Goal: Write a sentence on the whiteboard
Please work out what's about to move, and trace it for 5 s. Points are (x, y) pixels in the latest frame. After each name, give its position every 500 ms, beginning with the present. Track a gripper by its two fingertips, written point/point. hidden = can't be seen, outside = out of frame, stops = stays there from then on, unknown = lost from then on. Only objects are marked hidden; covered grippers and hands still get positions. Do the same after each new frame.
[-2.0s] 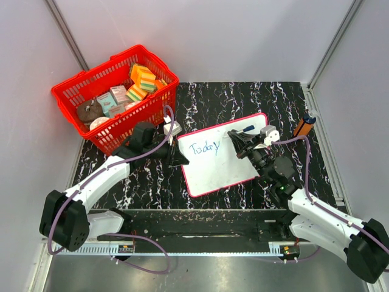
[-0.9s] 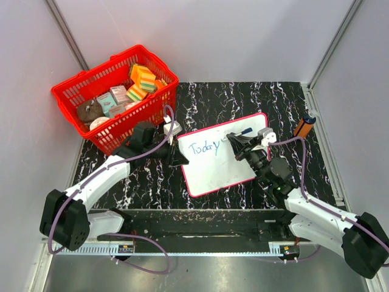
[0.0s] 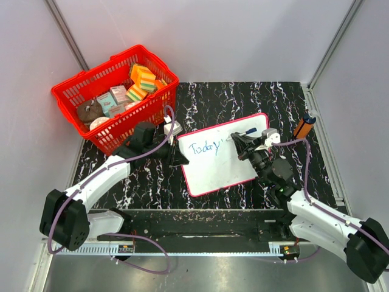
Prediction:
marker with blue cap: (241, 134) (240, 135) (239, 136) (241, 138) (241, 139) (240, 140) (246, 139) (255, 136) (262, 134) (259, 133) (256, 134)
robot's right gripper: (235, 133)/(235, 133) (234, 132)/(234, 132) (233, 134)/(233, 134) (234, 137)/(234, 137) (235, 138)/(235, 138) (232, 139)/(232, 139) (237, 137)/(237, 137) (244, 135)/(244, 135) (257, 131)/(257, 131) (252, 132)/(252, 132) (248, 131)/(248, 131)

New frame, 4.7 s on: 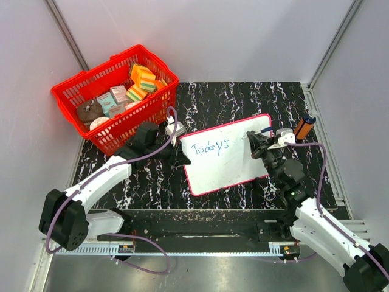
marker with blue cap: (257, 133) (255, 135) (256, 134) (257, 133) (258, 133) (259, 134) (259, 137) (263, 138) (266, 140) (263, 142) (256, 144)
robot's right gripper: (251, 131)/(251, 131) (247, 134)/(247, 134) (250, 135)/(250, 135) (251, 130)/(251, 130) (251, 130)/(251, 130) (252, 132)/(252, 132) (252, 134)/(252, 134) (255, 135)/(255, 135) (257, 137)/(257, 137) (256, 138)/(256, 138) (247, 140)/(247, 140)

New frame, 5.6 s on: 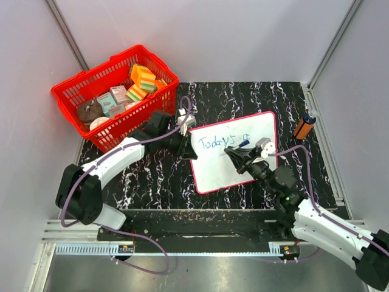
marker with blue cap: (235, 148) (234, 152) (235, 152) (230, 152) (226, 153) (226, 153) (226, 152) (224, 152) (222, 153) (223, 153) (226, 152)
robot's right gripper: (227, 147)/(227, 147) (226, 148)/(226, 148) (229, 148)/(229, 148) (223, 149)/(223, 149) (220, 151)/(220, 151) (221, 150)/(221, 150) (221, 149)/(221, 149) (219, 149)/(219, 149) (217, 150)/(217, 150) (218, 149)/(218, 149) (222, 148)/(222, 148)

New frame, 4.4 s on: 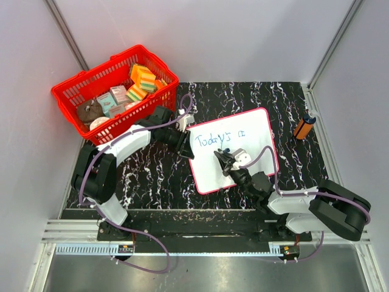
marker with blue cap: (222, 153) (225, 152) (227, 151) (227, 150) (229, 150) (237, 139) (242, 134) (236, 138) (225, 147) stops
robot's left gripper: (190, 156)/(193, 158) (188, 156)/(193, 159) (186, 156)/(191, 160) (182, 153)/(190, 159) (177, 146)/(189, 155) (168, 150)/(183, 153) (179, 150)/(188, 148) (184, 149)/(192, 146) (191, 146)/(196, 145) (202, 141)/(202, 141) (201, 140)/(201, 140)
robot's right gripper: (217, 149)/(217, 149) (221, 148)/(221, 148) (223, 147)/(223, 147) (224, 145)/(224, 145) (226, 144)/(226, 144) (224, 142)/(224, 142) (233, 132)/(233, 132) (230, 136)/(230, 136) (218, 145)/(218, 145) (222, 143)/(222, 143) (225, 143)/(225, 143)

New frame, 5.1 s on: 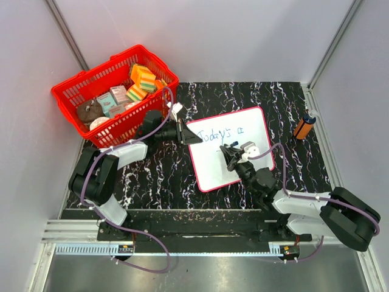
robot's right gripper: (223, 144)/(223, 144) (222, 145)/(222, 145) (219, 145)/(219, 145) (220, 148)/(220, 148) (221, 143)/(221, 143) (223, 146)/(223, 146) (222, 149)/(222, 149) (219, 151)/(219, 151) (228, 148)/(228, 148) (232, 141)/(232, 141) (226, 143)/(226, 143)

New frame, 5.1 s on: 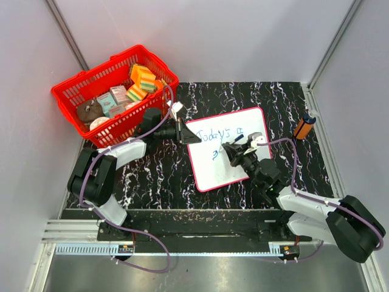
marker with blue cap: (231, 144) (231, 143) (231, 142) (231, 142) (233, 145) (233, 146) (232, 142) (230, 138) (231, 138) (236, 137) (238, 136)
robot's right gripper: (225, 143)/(225, 143) (224, 142)/(224, 142) (226, 141)/(226, 141) (226, 141)/(226, 141) (227, 145)/(227, 145) (228, 146)/(228, 146) (230, 138)/(230, 138) (225, 136)/(225, 136) (225, 137)/(225, 137) (231, 133)/(231, 133) (234, 135)/(234, 135)

